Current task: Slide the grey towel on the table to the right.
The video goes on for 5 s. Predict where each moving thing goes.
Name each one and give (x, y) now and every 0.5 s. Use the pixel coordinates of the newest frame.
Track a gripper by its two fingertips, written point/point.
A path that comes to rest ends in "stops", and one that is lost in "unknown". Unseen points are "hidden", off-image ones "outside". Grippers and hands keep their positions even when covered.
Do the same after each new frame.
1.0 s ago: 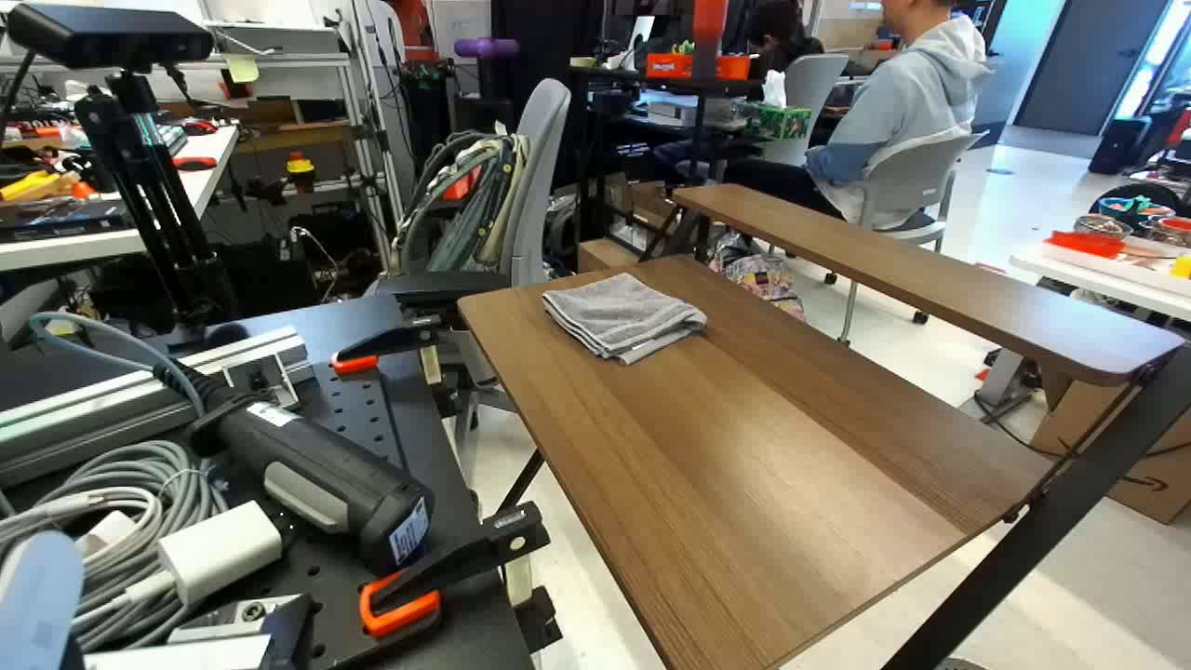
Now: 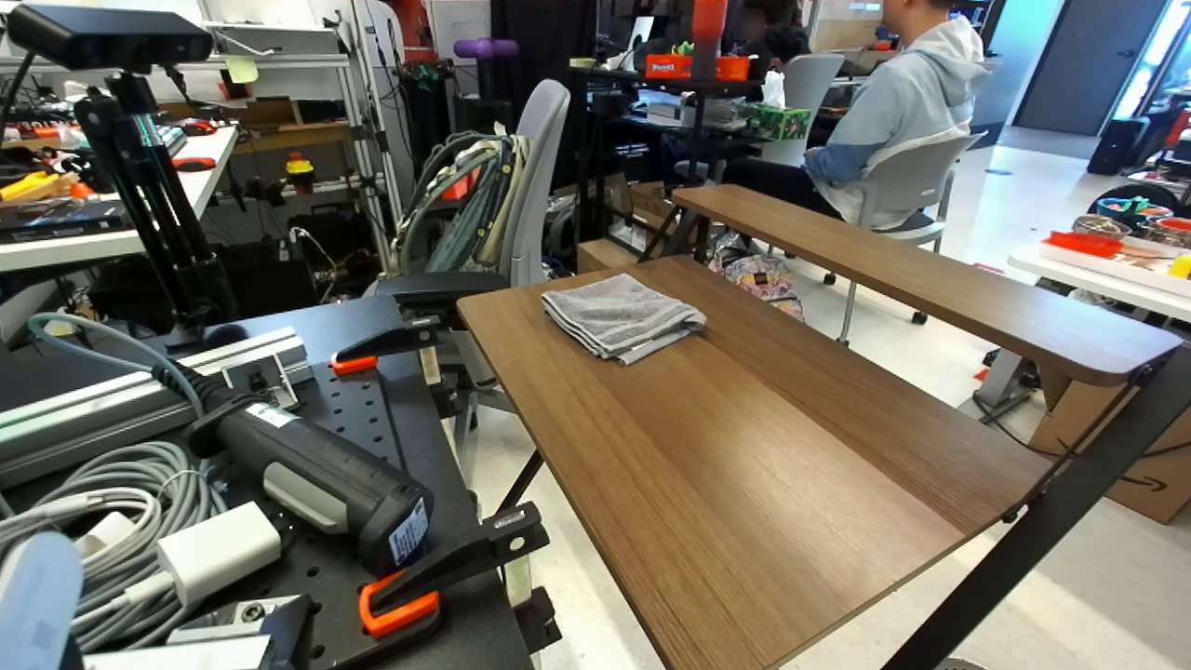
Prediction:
grey towel: (623, 314) (623, 314) (623, 314) (623, 314) (624, 315) (627, 316) (630, 317) (658, 333) (734, 378) (804, 422) (819, 430)
gripper: outside (541, 88)/(553, 49) (587, 197)/(598, 158) (621, 257)/(629, 217) (637, 282)/(645, 246) (647, 299)/(656, 265) (648, 326)/(658, 295) (666, 337)/(677, 308) (735, 381)/(749, 347) (847, 459)/(866, 415) (833, 432)/(851, 391)

